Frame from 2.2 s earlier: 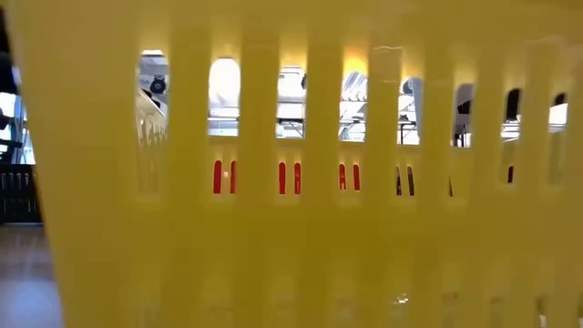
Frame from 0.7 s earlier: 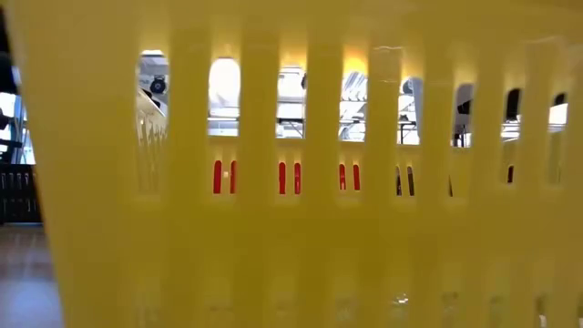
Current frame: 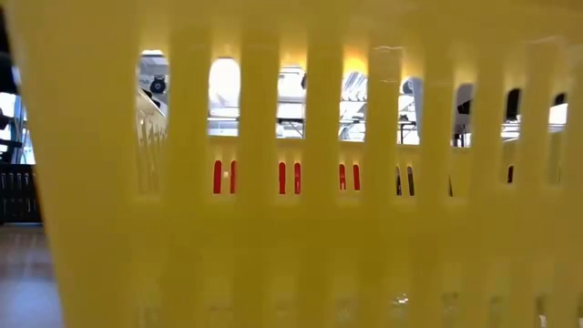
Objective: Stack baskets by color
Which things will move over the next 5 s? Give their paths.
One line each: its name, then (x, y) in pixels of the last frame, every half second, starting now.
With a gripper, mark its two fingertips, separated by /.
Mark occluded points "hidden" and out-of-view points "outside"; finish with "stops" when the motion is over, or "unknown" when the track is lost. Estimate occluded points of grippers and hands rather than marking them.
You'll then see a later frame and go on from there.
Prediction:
left gripper: (164, 109)/(141, 114) (167, 107)/(143, 112) (170, 104)/(144, 111) (174, 104)/(146, 111) (181, 112)/(150, 121) (182, 128)/(150, 135) (182, 146)/(150, 150) (177, 161)/(151, 165) (172, 169)/(156, 171) (167, 168)/(161, 169) (166, 141)/(161, 142)

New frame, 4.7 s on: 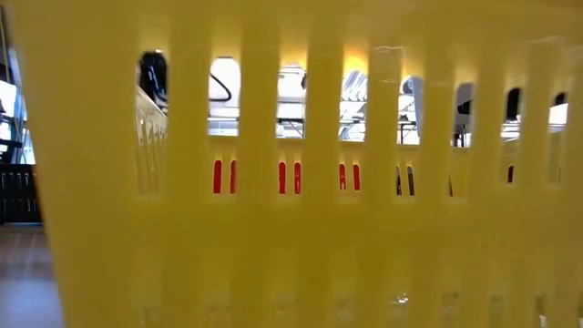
red plastic basket: hidden (194, 135) (199, 77) (217, 37) (245, 42) (269, 71) (280, 102) (283, 125) (284, 145) (286, 168) (286, 170)
left gripper: (167, 164)/(161, 165) (166, 126)/(160, 127) (174, 68)/(169, 70) (194, 31)/(188, 33) (229, 32)/(223, 35) (269, 60)/(263, 63) (285, 96)/(278, 100) (276, 121)/(270, 125) (269, 137)/(263, 141) (268, 153)/(261, 157) (270, 134)/(249, 138)

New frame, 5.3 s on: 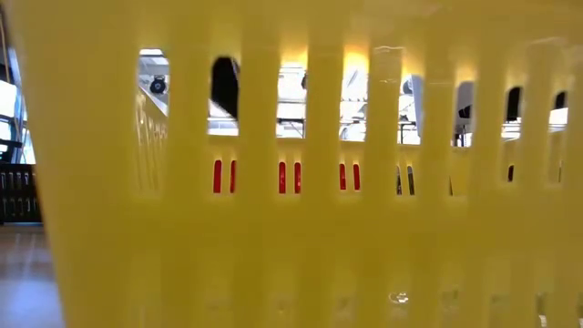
left gripper: (271, 123)/(242, 128) (219, 91)/(190, 96) (169, 74)/(140, 80) (123, 80)/(95, 88) (102, 82)/(75, 91) stops
right gripper: (458, 113)/(483, 118) (458, 114)/(483, 118) (458, 115)/(481, 115) (458, 115)/(476, 107) (476, 109)/(496, 108) (484, 93)/(507, 99) (478, 73)/(501, 77) (465, 102)/(494, 102) (451, 132)/(487, 128) (465, 164)/(506, 159) (469, 173)/(504, 169)

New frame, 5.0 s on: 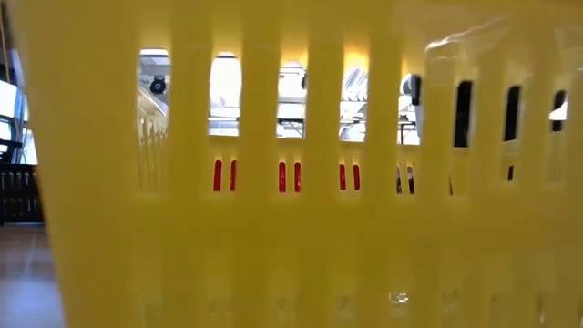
black plastic basket: (457, 175) (457, 175) (457, 175) (455, 157) (447, 144) (437, 140) (436, 147) (434, 153) (433, 161) (433, 173) (433, 173)
right gripper: (469, 173)/(504, 169) (480, 173)/(497, 171) (486, 172)/(493, 172) (483, 154)/(489, 154) (466, 139)/(471, 139) (441, 135)/(446, 135) (439, 140)/(444, 140) (436, 146)/(442, 146) (434, 153)/(439, 153) (430, 164)/(436, 164) (428, 166)/(436, 166)

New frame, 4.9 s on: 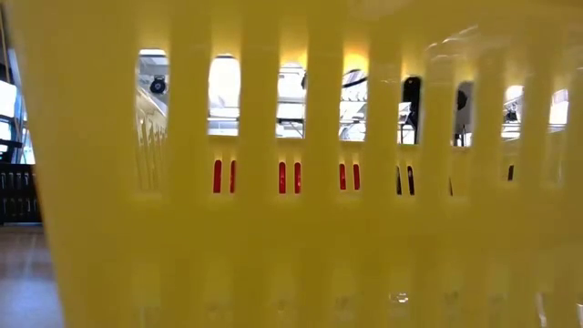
left gripper: (100, 82)/(73, 91) (100, 82)/(73, 91) (100, 82)/(73, 91) (100, 82)/(73, 91) (100, 82)/(73, 91) (100, 82)/(73, 91) (100, 82)/(73, 91) (99, 83)/(71, 92) (91, 93)/(57, 102) (69, 135)/(38, 143) (48, 178)/(23, 185)
right gripper: (428, 166)/(435, 166) (426, 166)/(436, 166) (423, 166)/(438, 166) (422, 165)/(442, 165) (422, 164)/(445, 164) (421, 161)/(448, 161) (422, 154)/(451, 154) (426, 130)/(455, 129) (419, 129)/(447, 123) (408, 134)/(438, 128) (402, 132)/(433, 128)

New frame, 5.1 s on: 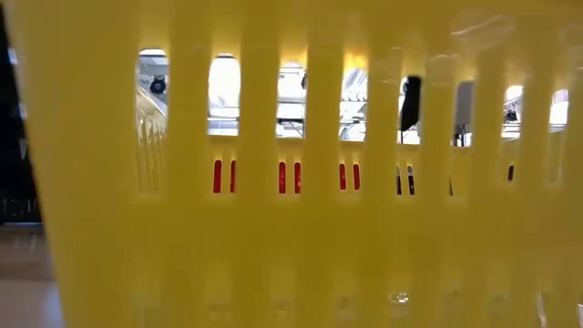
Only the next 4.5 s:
black plastic basket: (46, 193) (47, 189) (84, 167) (153, 124) (165, 99) (178, 74) (180, 75) (180, 80) (182, 84) (185, 85)
left gripper: (44, 187)/(20, 193) (36, 186)/(29, 188) (69, 162)/(61, 165) (128, 119)/(121, 121) (140, 97)/(133, 100) (152, 75)/(146, 79) (147, 78)/(141, 81) (138, 82)/(132, 85) (135, 85)/(129, 89) (135, 87)/(128, 91)
right gripper: (401, 131)/(432, 128) (397, 120)/(429, 113) (386, 93)/(419, 86) (369, 58)/(400, 53) (348, 55)/(376, 43) (328, 51)/(351, 34) (303, 62)/(323, 32) (289, 60)/(311, 28) (275, 76)/(282, 40) (258, 90)/(261, 52)

